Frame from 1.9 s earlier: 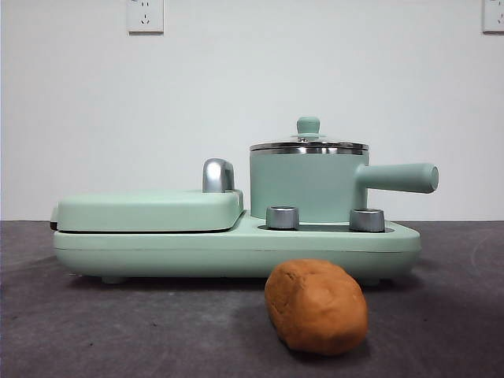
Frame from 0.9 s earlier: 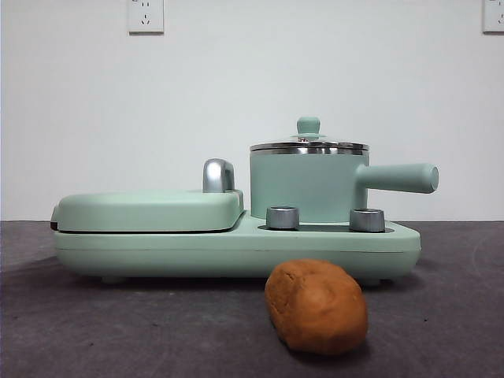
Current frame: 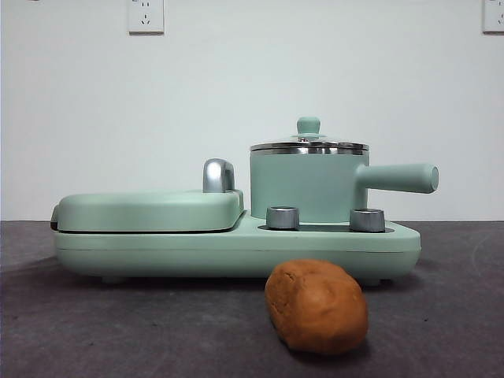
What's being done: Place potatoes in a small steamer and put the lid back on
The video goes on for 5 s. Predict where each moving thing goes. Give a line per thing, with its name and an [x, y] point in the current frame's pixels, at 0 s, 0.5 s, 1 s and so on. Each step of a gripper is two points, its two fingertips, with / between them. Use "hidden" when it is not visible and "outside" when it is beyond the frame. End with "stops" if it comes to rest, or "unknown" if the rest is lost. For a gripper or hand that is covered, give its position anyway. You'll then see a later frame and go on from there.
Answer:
glass lid with green knob: [309, 138] [309, 138] [309, 138] [309, 138] [309, 138] [309, 138] [309, 138] [309, 137] [295, 107] [243, 73] [179, 67]
left gripper: outside outside [222, 11]/[270, 1] [267, 61]/[315, 32] [290, 108]/[335, 89] [294, 125]/[330, 116] [299, 132]/[325, 130] [300, 128]/[322, 127] [287, 93]/[309, 92] [235, 57]/[257, 55] [174, 50]/[194, 49]
right gripper: outside outside outside outside outside outside outside outside outside [428, 55]/[475, 103] [291, 146]/[375, 186]

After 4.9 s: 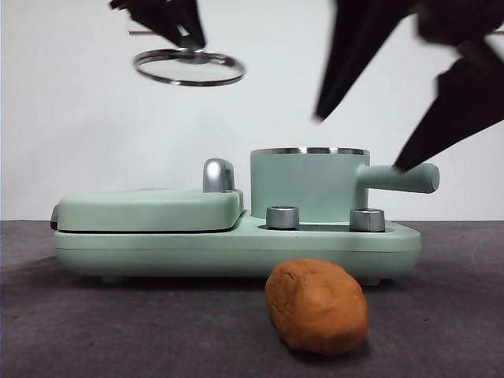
glass lid with green knob: [189, 65] [156, 72] [151, 73] [147, 73] [145, 73] [140, 74] [140, 75] [140, 75] [140, 75] [152, 75] [187, 71]
orange-brown potato: [317, 306] [317, 306] [317, 306] [318, 294] [312, 231] [298, 115] [316, 132] hidden hidden hidden hidden
left gripper: [184, 47]/[204, 46] [150, 56]/[171, 56] [145, 56]/[166, 57] [143, 57]/[164, 57] [141, 57]/[162, 58] [135, 58]/[156, 59] [135, 58]/[157, 59] [135, 58]/[157, 59] [135, 58]/[157, 59] [146, 58]/[168, 59] [179, 51]/[202, 52]
right gripper: [318, 120]/[397, 169] [227, 210]/[322, 229] [251, 276]/[338, 272] [273, 304]/[348, 284] [283, 237]/[340, 219] [277, 116]/[324, 110] [299, 137]/[335, 130] [295, 150]/[336, 147] [291, 160]/[337, 159] [299, 70]/[351, 78] outside

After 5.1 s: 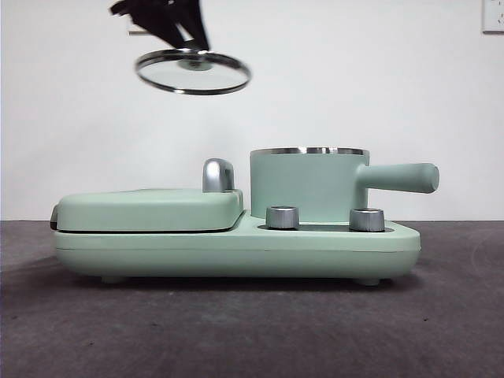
glass lid with green knob: [193, 70] [258, 59] [304, 91] [313, 124] [309, 133] [309, 136] stops
left gripper: [185, 50]/[208, 50] [248, 40]/[272, 37] [294, 75]/[317, 71] [305, 111]/[327, 109] [301, 123]/[323, 122] [301, 127]/[323, 126] [302, 129]/[324, 128] [299, 134]/[345, 129] [233, 42]/[282, 34] outside outside

